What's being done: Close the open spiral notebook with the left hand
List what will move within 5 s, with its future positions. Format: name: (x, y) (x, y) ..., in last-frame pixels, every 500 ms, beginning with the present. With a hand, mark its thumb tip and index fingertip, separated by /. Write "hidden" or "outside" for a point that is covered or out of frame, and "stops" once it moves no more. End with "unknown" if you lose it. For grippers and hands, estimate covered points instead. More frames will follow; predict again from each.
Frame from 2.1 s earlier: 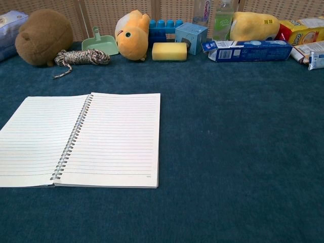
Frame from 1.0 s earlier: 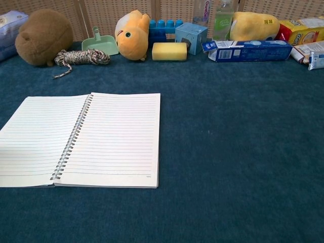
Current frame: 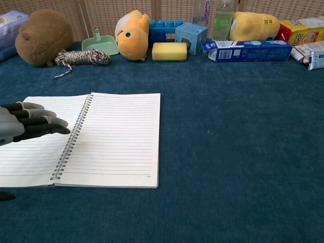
white spiral notebook: (76, 140) (76, 141) (70, 145) (40, 162) (17, 175) (12, 179) (12, 179) (12, 179) (14, 179) stops
left five-fingered robot hand: (15, 197)/(70, 132) (37, 180)/(88, 127) (30, 197)/(80, 142) (0, 219)/(48, 160) (0, 236)/(21, 176) (0, 242)/(7, 188) outside outside outside outside outside

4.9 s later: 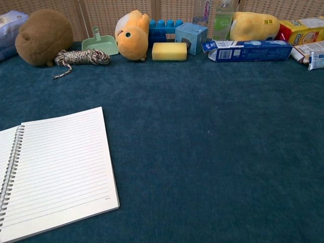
white spiral notebook: (15, 178) (19, 176) (27, 170) (44, 158) (64, 136) (68, 132) (83, 140) (90, 143) stops
left five-fingered robot hand: outside outside outside outside (0, 129)/(17, 75) (8, 116)/(54, 63) (50, 111)/(89, 62) (74, 111)/(110, 67) (99, 114)/(136, 68) (99, 118)/(137, 83) (85, 123)/(126, 98)

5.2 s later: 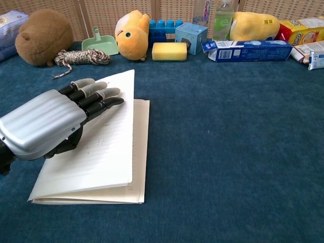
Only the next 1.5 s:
white spiral notebook: (92, 144) (91, 144) (91, 145) (94, 151)
left five-fingered robot hand: (81, 125)/(124, 101) (65, 120)/(103, 89) (54, 134)/(93, 88) (63, 158)/(105, 116)

